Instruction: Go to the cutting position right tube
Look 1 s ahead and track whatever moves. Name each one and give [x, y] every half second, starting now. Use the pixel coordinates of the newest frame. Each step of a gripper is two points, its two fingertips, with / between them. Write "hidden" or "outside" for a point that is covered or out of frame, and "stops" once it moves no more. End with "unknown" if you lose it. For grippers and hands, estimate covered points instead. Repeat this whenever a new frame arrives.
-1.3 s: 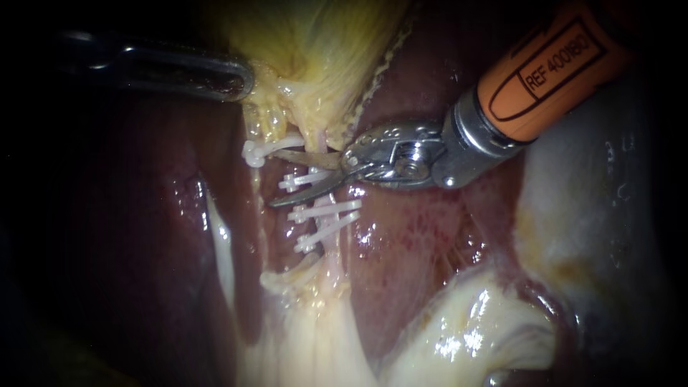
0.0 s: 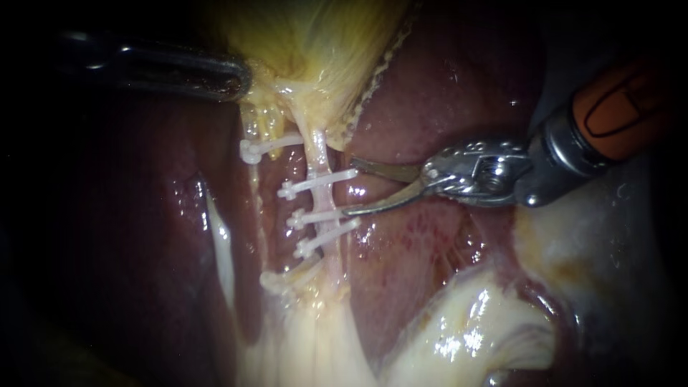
right gripper: [349, 161]/[342, 212] [314, 179]/[302, 217] [287, 188]/[271, 225]

